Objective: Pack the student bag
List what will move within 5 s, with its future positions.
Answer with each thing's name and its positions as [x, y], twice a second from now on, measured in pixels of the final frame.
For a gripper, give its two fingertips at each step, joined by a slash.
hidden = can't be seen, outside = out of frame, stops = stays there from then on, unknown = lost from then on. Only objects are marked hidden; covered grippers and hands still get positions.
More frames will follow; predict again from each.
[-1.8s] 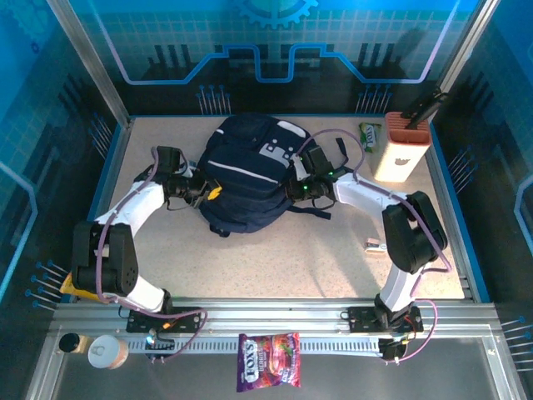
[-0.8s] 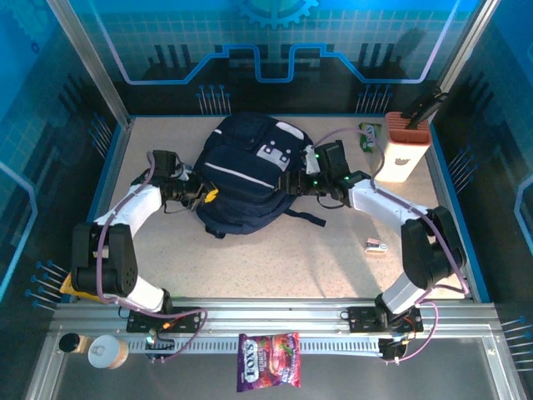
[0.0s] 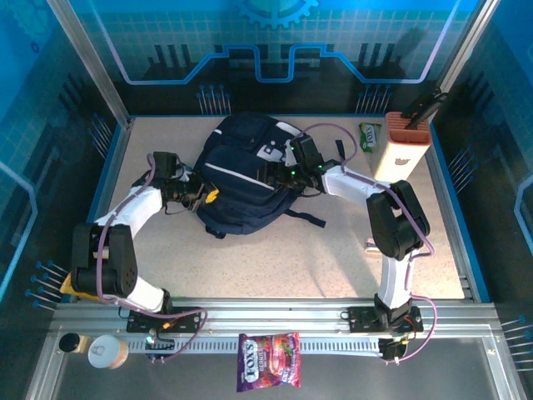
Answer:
navy blue backpack: [252, 173] [252, 173] [252, 173] [253, 173] [259, 173] [265, 174] [266, 174] stops
robot's left gripper: [217, 193]/[218, 193] [218, 193]/[218, 192] [218, 193]/[218, 192] [218, 193]/[218, 192] [223, 193]/[223, 192] [225, 199]/[229, 191] [228, 205]/[242, 199] [257, 208]/[269, 208] [258, 212]/[264, 213] [260, 214]/[261, 214] [276, 212]/[276, 212]
robot's right gripper: [260, 177]/[279, 181] [261, 198]/[277, 200] [273, 199]/[283, 197] [276, 200]/[279, 199] [273, 207]/[273, 207] [259, 212]/[268, 209] [292, 189]/[312, 194] [295, 186]/[314, 196] [296, 187]/[314, 197] [297, 193]/[312, 203] [287, 197]/[297, 210]

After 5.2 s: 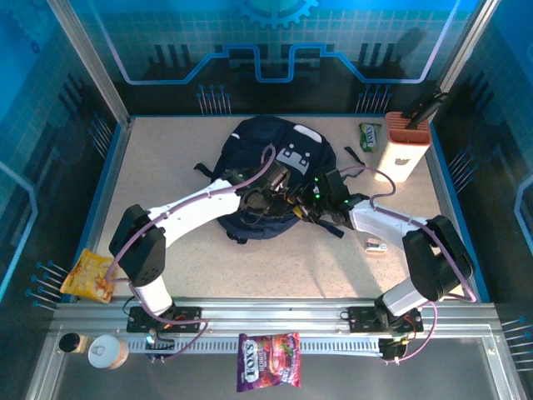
robot's left gripper: [277, 211]/[278, 211] [278, 211]/[278, 211] [272, 211]/[272, 211] [241, 201]/[242, 201] [264, 208]/[264, 209] [272, 211]/[273, 211] [252, 208]/[253, 208] [246, 193]/[247, 194] [210, 168]/[238, 170] [202, 166]/[232, 166] [205, 166]/[234, 166]
robot's right gripper: [286, 197]/[294, 208] [293, 193]/[300, 204] [292, 197]/[292, 199] [305, 188]/[306, 189] [308, 188]/[315, 198] [300, 193]/[304, 201] [302, 191]/[304, 194] [301, 189]/[305, 193] [328, 199]/[350, 212] [362, 231]/[384, 251] [367, 233]/[383, 253]

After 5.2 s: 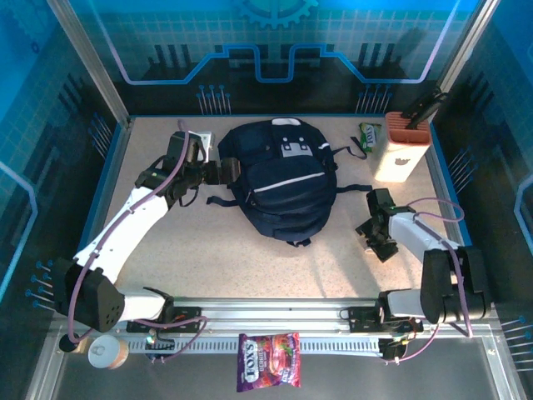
small pink stapler: [376, 247] [371, 243] [366, 229] [359, 217] [356, 215] [348, 210] [336, 204] [307, 187] [291, 178] [285, 176] [282, 175]
robot's left gripper: [205, 167]/[234, 167] [211, 171]/[239, 171] [255, 180]/[281, 193] [285, 189]/[299, 206] [285, 187]/[292, 199] [286, 190]/[290, 197] [291, 179]/[292, 181] [292, 167]/[294, 168] [289, 164]/[291, 165] [288, 164]/[289, 164] [284, 162]/[286, 163]
robot's right gripper: [366, 236]/[380, 254] [370, 241]/[377, 249] [362, 223]/[368, 230] [356, 211]/[363, 217] [354, 208]/[361, 215] [353, 208]/[360, 214] [338, 197]/[345, 203] [301, 177]/[306, 184] [298, 172]/[303, 181] [294, 181]/[296, 184] [285, 172]/[286, 173]

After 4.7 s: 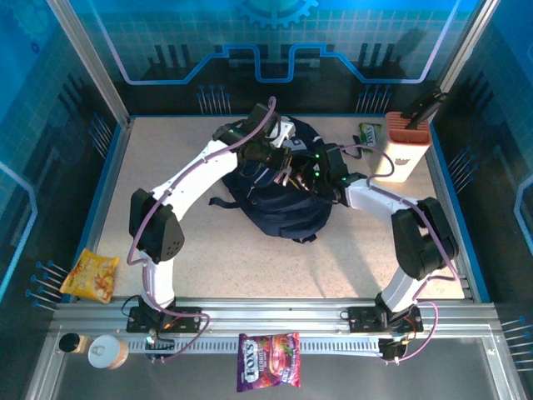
navy blue backpack: [279, 177] [275, 177] [275, 177] [279, 179] [302, 192] [305, 195] [299, 175] [296, 169] stops
robot's left gripper: [286, 162]/[287, 163] [285, 162]/[286, 163] [286, 163]/[287, 163] [283, 161]/[285, 161] [275, 168]/[288, 170] [252, 185]/[266, 180] [260, 181]/[272, 175] [260, 176]/[271, 169] [259, 174]/[270, 167] [262, 177]/[271, 171] [265, 174]/[266, 173]
robot's right gripper: [291, 179]/[292, 180] [289, 176]/[291, 178] [281, 180]/[281, 181] [278, 176]/[279, 176] [310, 198]/[318, 208] [309, 200]/[313, 205] [293, 172]/[296, 176] [311, 185]/[315, 190] [319, 188]/[334, 199] [311, 189]/[331, 201] [306, 189]/[319, 196]

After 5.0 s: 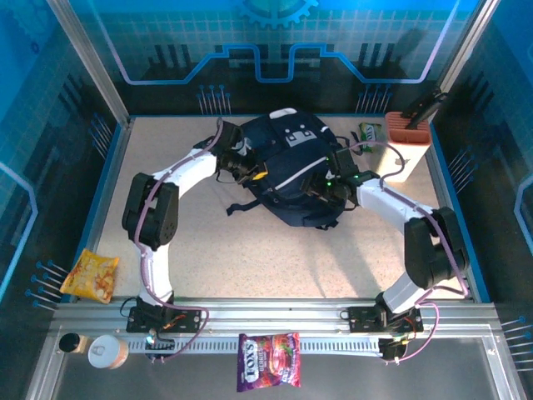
navy blue backpack: [294, 168] [270, 170] [270, 170] [270, 171] [270, 171] [269, 171] [268, 173] [253, 174] [239, 176] [230, 177] [231, 177]
robot's left gripper: [265, 174]/[266, 173] [252, 184]/[252, 184] [252, 183]/[253, 183] [252, 183]/[252, 183] [252, 183]/[252, 183] [250, 183]/[250, 182] [247, 183]/[248, 182] [205, 187]/[213, 175] [193, 201]/[199, 188] [200, 199]/[203, 192] [204, 197]/[204, 197]
robot's right gripper: [306, 189]/[319, 196] [297, 181]/[311, 186] [278, 198]/[293, 199] [259, 201]/[270, 202] [262, 200]/[269, 201] [275, 203]/[277, 204] [294, 197]/[294, 197] [248, 199]/[248, 199] [216, 205]/[217, 205] [216, 205]/[216, 205] [249, 202]/[249, 202]

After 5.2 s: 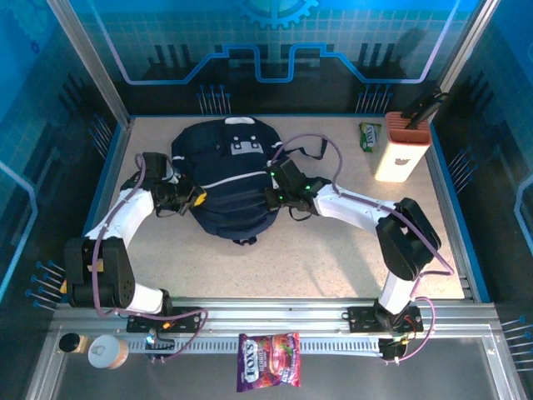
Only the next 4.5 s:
navy blue backpack: [231, 177] [244, 177] [254, 178] [261, 179] [268, 181] stops
robot's left gripper: [204, 196]/[204, 195] [210, 186]/[210, 185] [208, 186]/[208, 185] [212, 186]/[212, 185] [230, 189]/[230, 189] [198, 170]/[223, 163] [152, 195]/[180, 184] [162, 190]/[190, 184] [169, 187]/[196, 184] [173, 185]/[201, 185]
robot's right gripper: [270, 196]/[271, 196] [276, 209]/[276, 208] [287, 194]/[289, 193] [293, 182]/[293, 182] [314, 191]/[319, 190] [330, 168]/[361, 167] [366, 192]/[397, 198] [352, 188]/[382, 188] [346, 187]/[375, 185] [347, 186]/[376, 184]

